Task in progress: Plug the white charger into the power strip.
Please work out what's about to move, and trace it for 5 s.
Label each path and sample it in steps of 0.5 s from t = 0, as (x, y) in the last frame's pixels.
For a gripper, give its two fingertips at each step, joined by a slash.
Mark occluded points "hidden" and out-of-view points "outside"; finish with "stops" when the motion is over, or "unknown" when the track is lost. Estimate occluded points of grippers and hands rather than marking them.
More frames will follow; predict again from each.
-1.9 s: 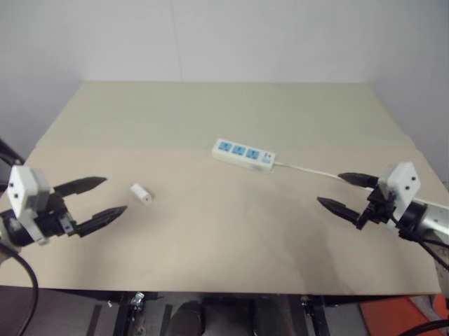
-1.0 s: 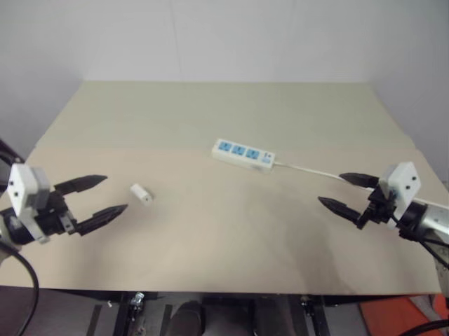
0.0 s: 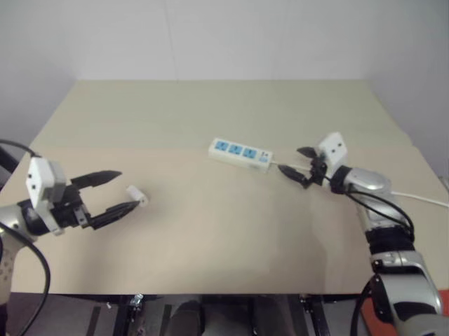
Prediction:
white power strip with blue sockets: (241, 155) (236, 155) (234, 155) (232, 159) (236, 200) (234, 197) (233, 194) (233, 194) (232, 194) (229, 195) (224, 199)
right gripper: (297, 150)/(278, 166) (293, 155)/(277, 171) (280, 167)/(279, 169) (276, 179)/(274, 182) (290, 212)/(288, 216) (290, 195)/(283, 210) (284, 181)/(272, 203) (268, 187)/(256, 209) (254, 191)/(242, 213) (251, 191)/(239, 213) (248, 193)/(237, 216)

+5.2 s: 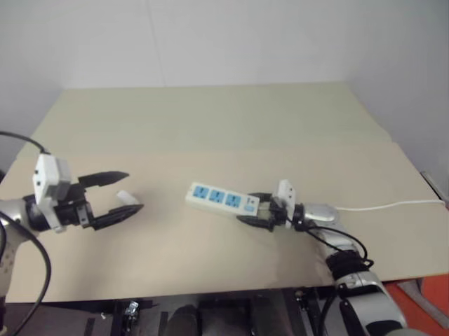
white power strip with blue sockets: (222, 201) (220, 223) (225, 220) (223, 220) (223, 219) (222, 217) stops
white charger: (128, 200) (128, 200) (128, 200) (128, 200) (127, 200) hidden hidden hidden hidden hidden (230, 171)
left gripper: (129, 174)/(144, 205) (132, 165)/(140, 199) (136, 165)/(142, 198) (127, 155)/(125, 186) (130, 168)/(109, 195) (139, 181)/(111, 206) (146, 189)/(118, 213) (146, 193)/(122, 214) (148, 194)/(139, 203) (195, 178)/(190, 191) (242, 163)/(241, 178)
right gripper: (246, 195)/(236, 217) (241, 208)/(240, 237) (246, 206)/(245, 233) (243, 206)/(243, 233) (243, 205)/(242, 232) (242, 204)/(241, 231) stops

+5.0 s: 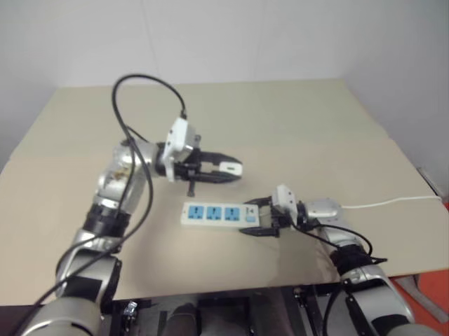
white charger: (230, 171) (241, 194) (240, 202) (237, 204) (234, 204) (232, 204) (232, 204) (233, 205) (234, 206) (233, 207) (231, 209)
left gripper: (242, 163)/(241, 178) (253, 186)/(253, 200) (250, 195)/(251, 207) (246, 197)/(247, 209) (244, 197)/(245, 209) (242, 197)/(243, 209) (241, 197)/(242, 209) (242, 198)/(243, 209) (243, 199)/(244, 210) (242, 200)/(243, 211) (240, 202)/(242, 213)

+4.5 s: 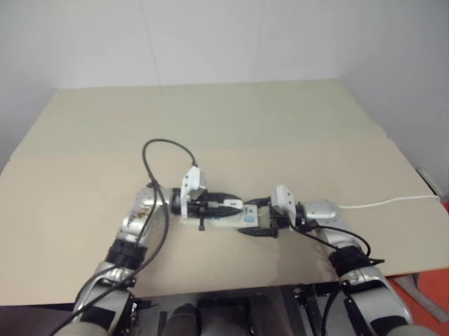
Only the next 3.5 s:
left gripper: (242, 200)/(243, 211) (240, 202)/(242, 213) (239, 204)/(240, 215) (235, 204)/(236, 220) (224, 196)/(224, 226) (202, 178)/(203, 208) (165, 181)/(168, 213) (130, 190)/(138, 222)
right gripper: (241, 204)/(236, 230) (240, 204)/(236, 230) (239, 204)/(235, 231) (240, 205)/(235, 232) (241, 205)/(236, 233) (246, 203)/(241, 232) (276, 195)/(273, 224) (325, 192)/(317, 222)

